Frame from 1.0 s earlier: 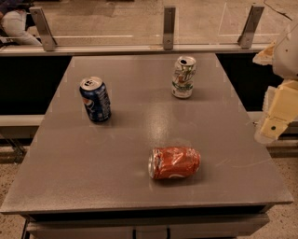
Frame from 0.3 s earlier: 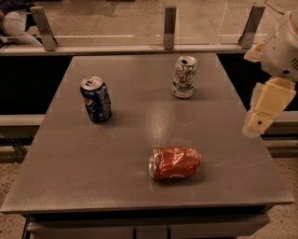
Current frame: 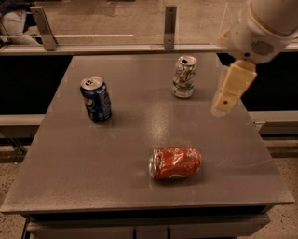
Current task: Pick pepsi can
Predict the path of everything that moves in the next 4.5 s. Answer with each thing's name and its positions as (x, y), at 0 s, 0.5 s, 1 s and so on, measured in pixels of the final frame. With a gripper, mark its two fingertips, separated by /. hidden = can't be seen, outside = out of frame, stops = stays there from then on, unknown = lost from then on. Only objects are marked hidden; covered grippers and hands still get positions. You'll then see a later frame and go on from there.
blue Pepsi can: (96, 100) (96, 100) (96, 100) (96, 100) (96, 100) (96, 100) (96, 99) (95, 97) (95, 92) (99, 80)
robot gripper: (217, 112)/(219, 42) (169, 94)/(172, 33) (132, 92)/(136, 34) (108, 102)/(111, 45) (98, 107)/(101, 50) (96, 106)/(98, 56) (92, 102)/(95, 68) (90, 98)/(93, 76) (90, 94)/(93, 72) (95, 83)/(97, 60)

